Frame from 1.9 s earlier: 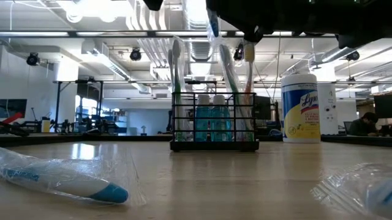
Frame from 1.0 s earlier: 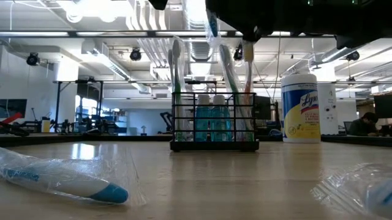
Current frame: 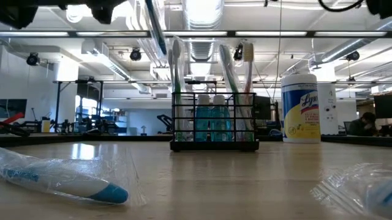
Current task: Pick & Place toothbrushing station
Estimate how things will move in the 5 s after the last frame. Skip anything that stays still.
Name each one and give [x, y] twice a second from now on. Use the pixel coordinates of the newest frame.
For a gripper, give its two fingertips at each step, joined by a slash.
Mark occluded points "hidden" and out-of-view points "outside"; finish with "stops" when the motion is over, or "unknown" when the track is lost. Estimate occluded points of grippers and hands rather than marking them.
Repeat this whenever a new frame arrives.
wrapped dark blue toothbrush: [152, 13] [174, 35] [181, 58] [181, 77] [186, 88] stops
wrapped green and white toothbrush: [178, 89] [186, 91] [189, 93] stops
robot's left gripper: outside [179, 15]/[180, 14] [184, 37]/[185, 37] [183, 70]/[184, 70] [183, 62]/[189, 59] [165, 41]/[167, 37] outside [74, 37]/[74, 37] [70, 30]/[68, 29] [67, 32]/[66, 32] [67, 33]/[66, 32]
robot's right gripper: outside outside outside outside outside outside outside outside outside/[378, 56] outside outside

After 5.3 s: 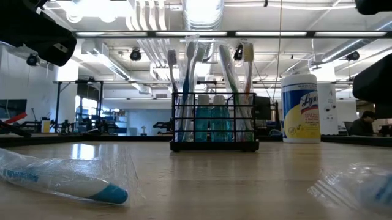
wrapped white and blue toothbrush: [366, 191] [352, 126] [364, 16] [297, 18] [249, 34] [237, 60] [237, 71] [238, 81] [241, 89] stops
robot's left gripper: [67, 32]/[66, 31] [68, 32]/[66, 31] [69, 27]/[67, 26] [69, 28]/[67, 27] [73, 30]/[72, 29] [75, 30]/[73, 29] [74, 30]/[73, 29] [75, 29]/[73, 28] [75, 25]/[74, 24] [75, 22]/[74, 21] [44, 16]/[42, 15]
robot's right gripper: outside outside outside outside [246, 26]/[246, 26] [221, 50]/[222, 50] [228, 58]/[228, 58] [233, 70]/[233, 70] [241, 82]/[242, 83] [251, 46]/[251, 52] [271, 32]/[270, 34]

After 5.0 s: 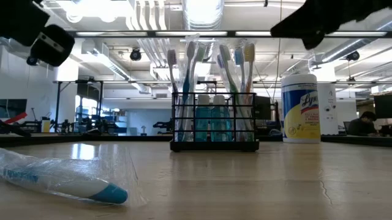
wrapped white and teal toothbrush: [58, 179] [58, 179] [58, 179] [58, 179] [56, 161] [136, 5] [156, 7] [175, 8] [187, 9] hidden hidden
robot's left gripper: [44, 16]/[42, 15] [12, 90]/outside [26, 145]/outside [19, 170]/outside [33, 160]/[25, 163] [116, 19]/[114, 21] outside outside outside outside outside
robot's right gripper: [271, 32]/[270, 34] outside outside/[261, 1] [255, 6]/[254, 6] [254, 4]/[254, 4] outside outside outside outside outside outside

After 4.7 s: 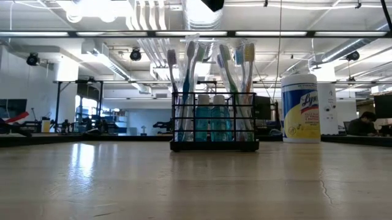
wrapped white and teal toothbrush: hidden hidden hidden hidden hidden [172, 10] [176, 17] [174, 15] [173, 12] [175, 11] [152, 4]

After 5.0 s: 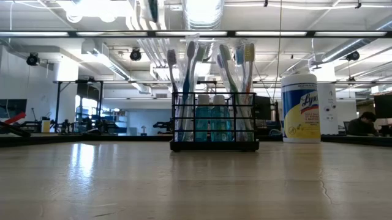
wrapped white and teal toothbrush: [152, 4] [149, 20] [158, 41] [171, 64] [183, 86] [184, 90] [182, 90] stops
robot's left gripper: outside outside [177, 2]/[177, 1] [196, 37]/[197, 36] [195, 70]/[195, 70] [193, 76]/[195, 76] [190, 58]/[193, 59] [140, 0]/outside [97, 15]/[97, 15] [95, 36]/[94, 36] [88, 50]/[88, 50]
robot's right gripper: outside outside outside outside outside outside outside [269, 0]/[269, 1] [276, 28]/[276, 28] [288, 43]/[288, 43] [295, 44]/[295, 44]

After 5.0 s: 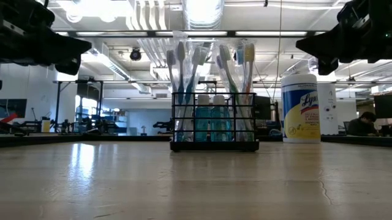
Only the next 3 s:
robot's left gripper: [88, 50]/[88, 50] [86, 53]/[86, 53] [88, 67]/[88, 67] [80, 48]/[80, 48] [83, 50]/[82, 50] stops
robot's right gripper: [295, 44]/[295, 44] [301, 49]/[301, 49] [310, 42]/[310, 43] [306, 48]/[306, 48] stops

